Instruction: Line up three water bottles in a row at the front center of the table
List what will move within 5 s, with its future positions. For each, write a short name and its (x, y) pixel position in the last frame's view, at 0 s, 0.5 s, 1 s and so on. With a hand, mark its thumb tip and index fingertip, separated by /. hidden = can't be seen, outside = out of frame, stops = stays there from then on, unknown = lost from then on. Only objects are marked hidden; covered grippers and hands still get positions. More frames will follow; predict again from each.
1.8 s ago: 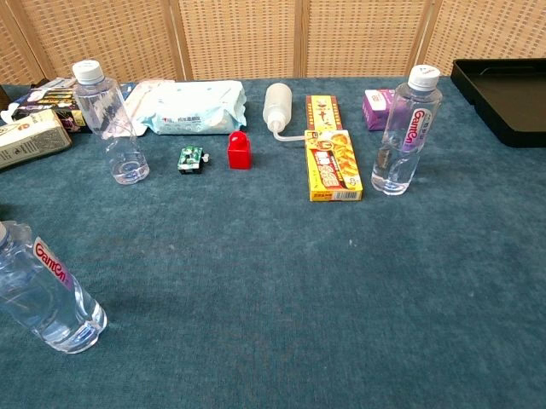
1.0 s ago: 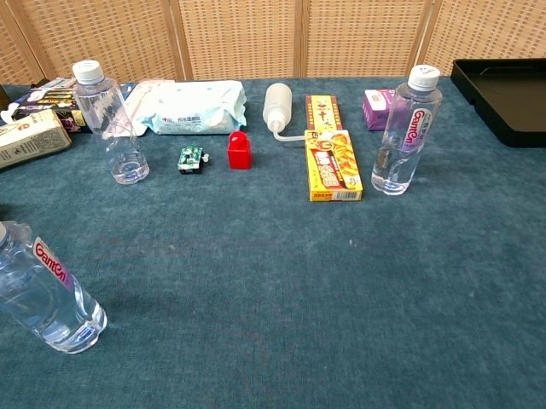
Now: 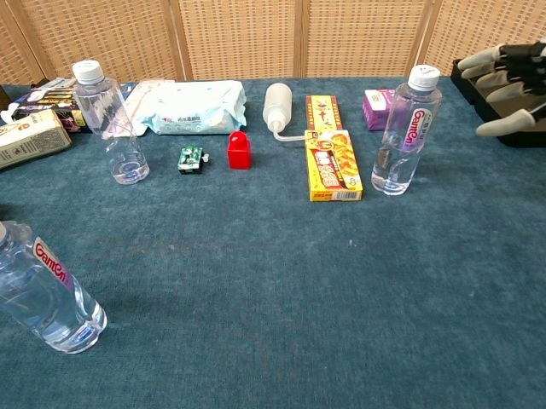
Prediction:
clear Ganten water bottle: (406, 134) (406, 134) (408, 133) (429, 129) (442, 139) (441, 175) (433, 186) (389, 187) (393, 211) (395, 219) (396, 220)
right robot hand: (478, 130)/(458, 66) (439, 139)/(423, 86) (397, 143)/(384, 102) (408, 134)/(398, 112) (414, 145)/(406, 132) (411, 188)/(403, 167) (402, 198)/(394, 178) (357, 202)/(352, 182) (364, 220)/(339, 177) (392, 210)/(350, 146) (485, 135)/(410, 64)

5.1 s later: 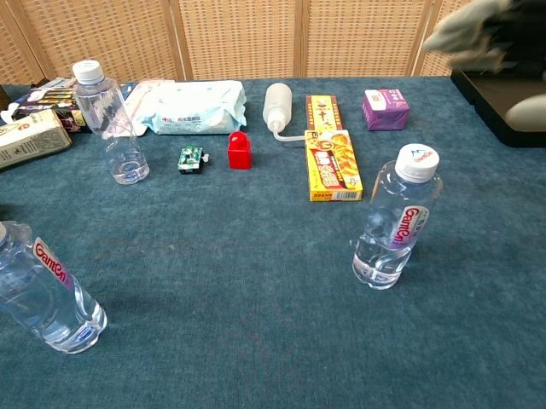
clear Ganten water bottle: (41, 287) (41, 287) (41, 287) (41, 287) (51, 268) (55, 236) (127, 179) (221, 193) (256, 204) (270, 216) (271, 222)
left robot hand: outside outside outside (0, 302)/(23, 200) (55, 309)/(89, 210) (80, 279)/(103, 235) (148, 228)/(172, 184) (233, 239)/(258, 188) (265, 249)/(288, 199) (274, 262)/(302, 205) (265, 261)/(297, 172)

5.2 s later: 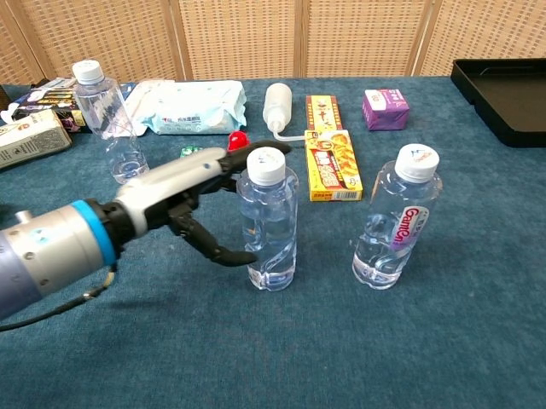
clear unlabeled water bottle: (110, 125) (110, 125) (110, 125) (110, 125) (110, 125) (110, 124) (110, 119) (110, 124) (125, 177) (156, 206) (170, 216)
left robot hand: (257, 257)/(290, 149) (156, 233)/(199, 110) outside (0, 101)/(12, 13) (55, 124)/(51, 39) (105, 131)/(105, 63) (110, 116)/(120, 76) (107, 125)/(130, 80) (116, 187)/(163, 133) (148, 220)/(198, 165) (162, 232)/(212, 168)

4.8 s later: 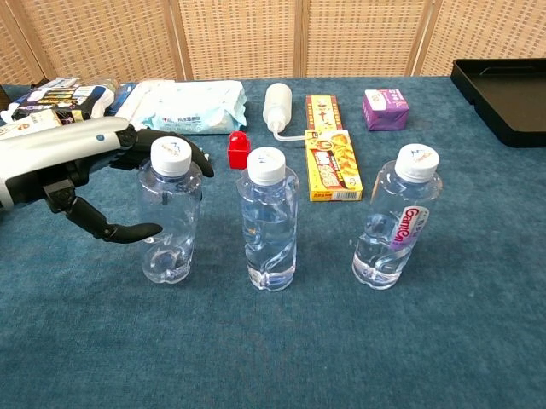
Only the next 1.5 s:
clear unlabeled water bottle: (169, 213) (172, 222) (173, 227) (173, 227)
left robot hand: (162, 228)/(212, 175) (161, 237)/(214, 158) (145, 242)/(202, 138) (122, 240)/(183, 124)

